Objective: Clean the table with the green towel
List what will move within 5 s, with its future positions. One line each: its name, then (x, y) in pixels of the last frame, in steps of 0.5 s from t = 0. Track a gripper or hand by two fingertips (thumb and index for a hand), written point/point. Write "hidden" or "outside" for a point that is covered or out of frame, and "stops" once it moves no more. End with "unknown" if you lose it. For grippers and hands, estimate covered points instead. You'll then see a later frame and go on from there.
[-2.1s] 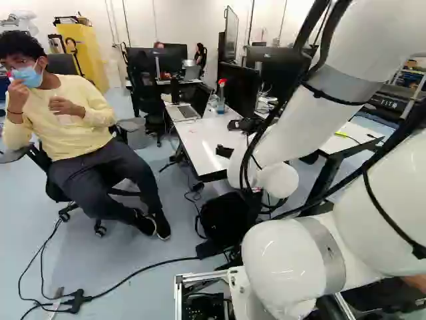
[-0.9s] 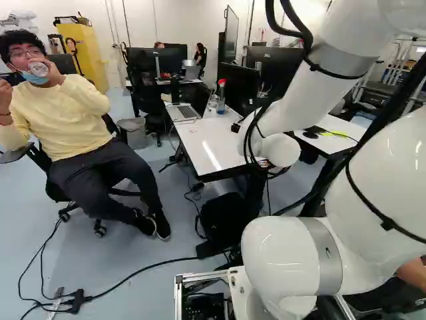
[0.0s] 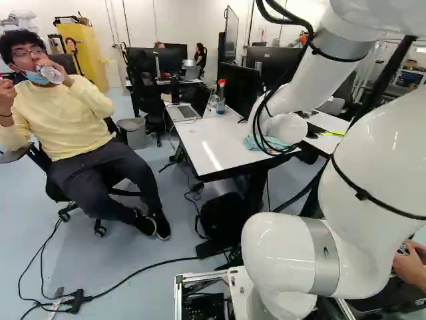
clear water bottle: (51, 74) (61, 103) (77, 132) (87, 143) stops
blue face mask: (38, 77) (51, 79) (69, 80) (82, 81) (82, 83) (83, 83) (82, 83) (81, 83) (79, 85) (78, 87) (76, 87)
hand of man in yellow on the left: (11, 85)/(12, 81) (37, 91)/(42, 92) (66, 115)/(73, 118) (79, 130)/(87, 133) (77, 130)/(85, 134) (76, 130)/(84, 134) (76, 131)/(84, 134) (77, 135)/(85, 138) (76, 142)/(82, 146) (74, 149)/(78, 154) (74, 154)/(77, 159)
hand of man in yellow on the right: (43, 65)/(35, 62) (58, 91)/(51, 95) (76, 122)/(69, 126) (88, 130)/(80, 137) (86, 131)/(79, 137) (86, 131)/(79, 138) (86, 131)/(79, 138) stops
robot's right gripper: (251, 117)/(279, 120) (257, 119)/(285, 122) (258, 119)/(284, 121) (257, 123)/(282, 126) (256, 126)/(281, 129) (255, 128)/(280, 132) (254, 132)/(278, 135) (252, 135)/(277, 138) (250, 139)/(275, 140) (250, 140)/(275, 140) (257, 141)/(266, 141)

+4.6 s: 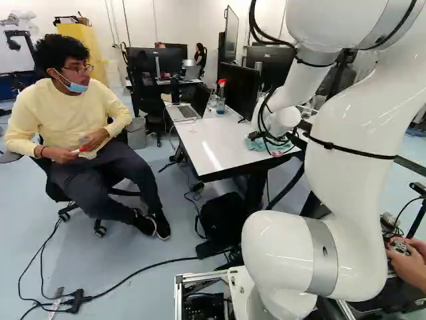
green towel: (268, 142) (268, 142) (268, 141) (269, 141) (264, 133) (259, 125) (250, 118) (240, 112) (231, 109) (224, 108) (218, 108)
blue face mask: (77, 87) (75, 87) (73, 86) (71, 86) (62, 83) (52, 81) (63, 81) (62, 80) (67, 79) (70, 80) (73, 80)
hand of man in yellow on the left: (74, 151)/(78, 155) (74, 155)/(77, 160) (74, 159)/(76, 164) (75, 163)/(75, 168) (75, 163)/(76, 168) (76, 163)/(77, 168) (80, 154)/(83, 161) (83, 147)/(91, 152) stops
hand of man in yellow on the right: (89, 133)/(81, 139) (89, 133)/(81, 139) (89, 133)/(81, 139) (89, 133)/(81, 139) (89, 133)/(81, 139) (89, 133)/(81, 139) (87, 133)/(80, 138) (81, 130)/(80, 139) (76, 91)/(72, 94) (78, 81)/(75, 80) (83, 80)/(81, 77)
robot's right gripper: (250, 140)/(274, 140) (259, 141)/(264, 141) (260, 139)/(263, 139) (261, 136)/(264, 136) (261, 128)/(264, 128) (254, 121)/(257, 121) (245, 114)/(248, 113) (236, 106)/(239, 106) (227, 103)/(230, 102) (220, 105)/(223, 104) (214, 102)/(217, 102)

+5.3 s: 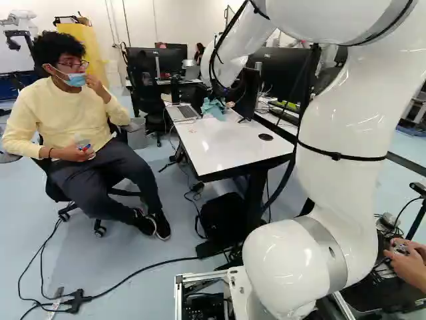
green towel: (214, 108) (210, 111) (207, 113) (205, 114) (201, 111) (197, 110) (194, 112) (194, 117) (194, 120) (193, 123) (194, 124)
hand of man in yellow on the right: (85, 80)/(84, 75) (84, 78)/(86, 71) (83, 79)/(82, 72) (81, 83)/(78, 77) (79, 86)/(75, 83) stops
robot's right gripper: (210, 102)/(213, 102) (204, 105)/(207, 104) (202, 108)/(205, 107) (201, 108)/(204, 107) (197, 105)/(200, 105) (192, 103)/(194, 103) (190, 107)/(192, 107) (189, 111)/(192, 111) (188, 115)/(191, 114) (188, 119)/(190, 118) (187, 120)/(190, 119)

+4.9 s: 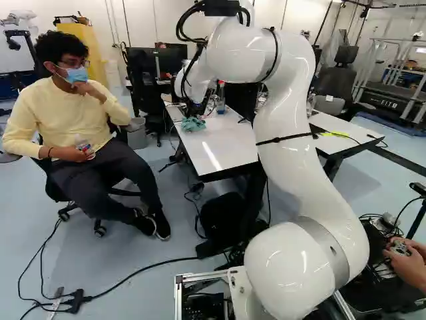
robot's right gripper: (187, 120)/(190, 119) (188, 120)/(190, 119) (190, 123)/(192, 122) (190, 124)/(193, 124) (191, 127)/(194, 126) (191, 128)/(194, 128) (190, 126)/(192, 125) (190, 124)/(192, 123) (190, 126)/(192, 126) (188, 130)/(191, 130) (190, 131)/(192, 131)

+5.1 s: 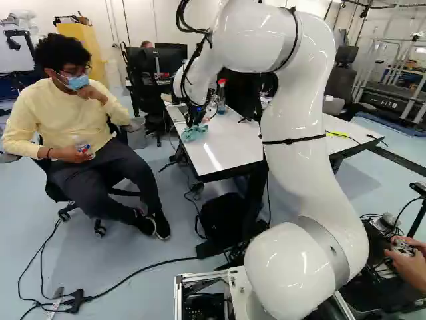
green towel: (194, 133) (196, 133) (196, 133) (196, 135) (196, 135) (200, 134) (200, 130) (201, 125) (200, 122) stops
operator's left hand: (415, 250)/(385, 251) (415, 250)/(384, 250) (415, 250)/(384, 250) (413, 249)/(384, 250) (410, 247)/(384, 251) stops
robot's right gripper: (190, 131)/(193, 130) (191, 130)/(194, 129) (190, 128)/(193, 128) (190, 130)/(193, 130) (190, 130)/(193, 130) (196, 127)/(199, 127) (195, 123)/(199, 123) (196, 119)/(199, 119) (196, 115)/(199, 115) (194, 114)/(196, 114) (193, 117)/(196, 117)

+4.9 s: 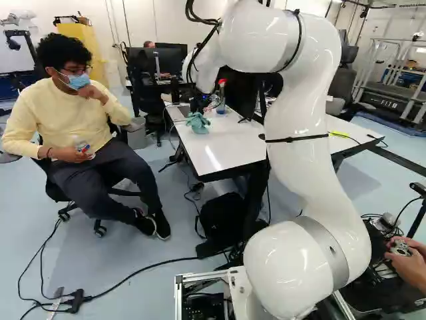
green towel: (198, 123) (198, 126) (198, 128) (198, 129) (196, 130) (194, 129) (195, 127) (200, 127) (207, 128) (210, 129) (211, 129)
robot's right gripper: (193, 117)/(196, 117) (193, 122)/(196, 122) (194, 126)/(196, 126) (194, 128)/(196, 128) (193, 131)/(196, 131) (188, 130)/(190, 130) (190, 126)/(193, 126) (197, 126)/(200, 126) (204, 128)/(207, 128) (206, 128)/(209, 128) (207, 126)/(210, 126)

